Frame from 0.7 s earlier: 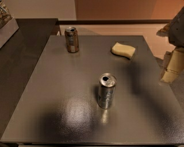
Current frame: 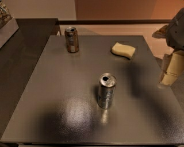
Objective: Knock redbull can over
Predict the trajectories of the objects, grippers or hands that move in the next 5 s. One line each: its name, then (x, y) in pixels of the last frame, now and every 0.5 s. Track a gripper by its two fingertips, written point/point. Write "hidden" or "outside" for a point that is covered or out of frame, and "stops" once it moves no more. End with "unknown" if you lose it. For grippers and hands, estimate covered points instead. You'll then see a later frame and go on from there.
silver Red Bull can: (107, 91) (107, 91) (107, 91) (107, 91) (107, 91) (106, 91) (106, 89) (112, 76) (122, 68) (129, 66) (133, 71)
robot gripper: (152, 36)/(160, 87) (137, 46)/(150, 98) (121, 56)/(140, 109) (107, 64)/(130, 117) (100, 67)/(120, 114) (96, 71)/(110, 106) (95, 79)/(101, 94) (101, 66)/(105, 81) (110, 58)/(113, 74) (116, 58)/(120, 74) (119, 64)/(123, 80)

